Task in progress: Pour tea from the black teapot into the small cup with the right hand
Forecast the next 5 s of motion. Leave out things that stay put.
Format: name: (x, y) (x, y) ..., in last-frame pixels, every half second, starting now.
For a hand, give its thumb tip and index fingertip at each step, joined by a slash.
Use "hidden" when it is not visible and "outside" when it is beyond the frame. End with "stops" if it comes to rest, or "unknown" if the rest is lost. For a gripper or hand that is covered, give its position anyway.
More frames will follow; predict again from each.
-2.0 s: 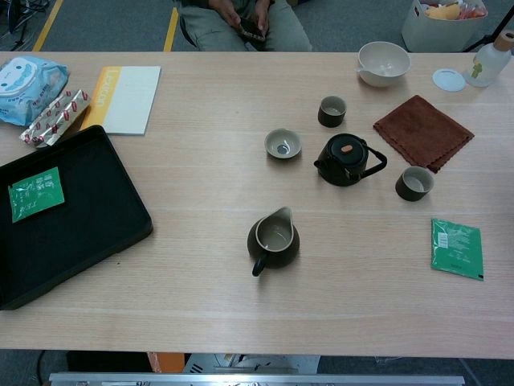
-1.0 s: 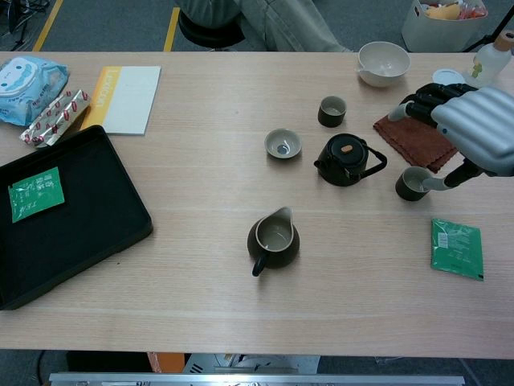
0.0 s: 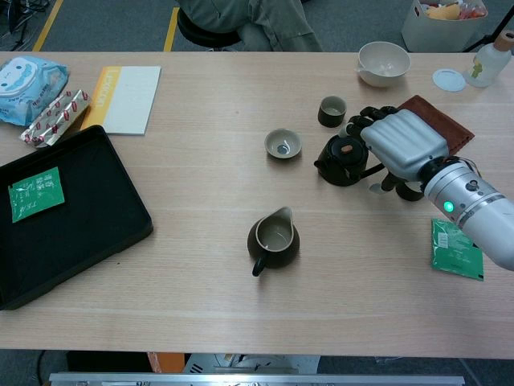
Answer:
right robot hand: (371, 188)/(341, 134) (359, 168)/(333, 126) (349, 147)/(325, 108) (339, 139)/(318, 104) (337, 142)/(324, 118) (336, 139)/(329, 130) (336, 135)/(334, 131) (337, 137)/(336, 132) (335, 138)/(337, 133) (336, 140)/(338, 132) (330, 151)/(341, 130)

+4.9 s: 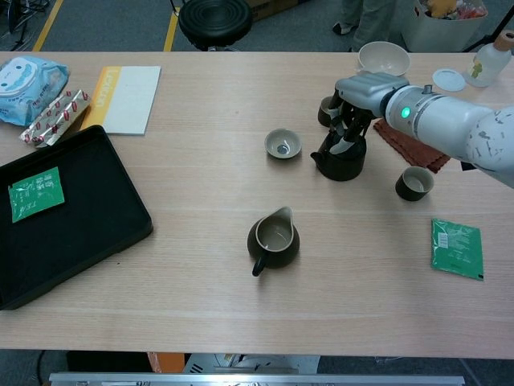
black teapot: (341, 153) (331, 149) (331, 144) (336, 137) (340, 136) (347, 127) (364, 117) (359, 110) (337, 105) (323, 103) (318, 106)
right robot hand: (331, 151)/(341, 132) (326, 149)/(342, 123) (325, 145)/(343, 115) (323, 138)/(344, 109) (318, 127)/(348, 110) (330, 98)/(352, 103) (347, 80)/(365, 93) (339, 74)/(360, 86) (311, 71)/(334, 81) (293, 73)/(317, 81) (284, 81)/(309, 86)

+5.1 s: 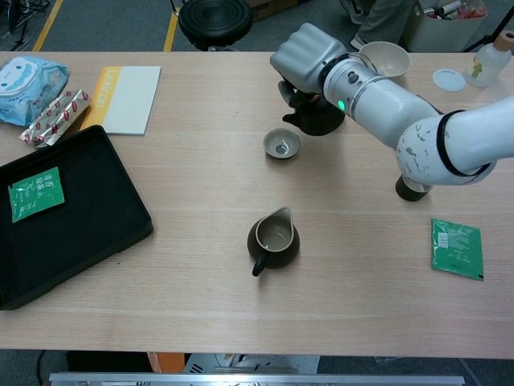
black teapot: (316, 107) (312, 109) (311, 107) (311, 106) (312, 111) (311, 115) (322, 129) (342, 164) (344, 182) (345, 186) (347, 188)
right robot hand: (281, 83)/(306, 87) (277, 90)/(301, 92) (276, 92)/(300, 91) (277, 91)/(300, 89) (279, 91)/(303, 93) (281, 89)/(305, 95) (299, 95)/(322, 105) (319, 133)/(342, 142) (323, 156)/(344, 163) (324, 160)/(344, 167) (327, 164)/(340, 162)

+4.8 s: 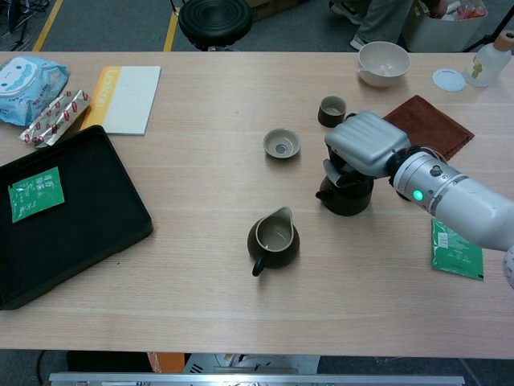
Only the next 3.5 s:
right robot hand: (326, 162)/(345, 168) (328, 166)/(333, 156) (329, 175)/(324, 149) (325, 198)/(322, 154) (351, 166)/(335, 117) (425, 131)/(413, 93) outside outside

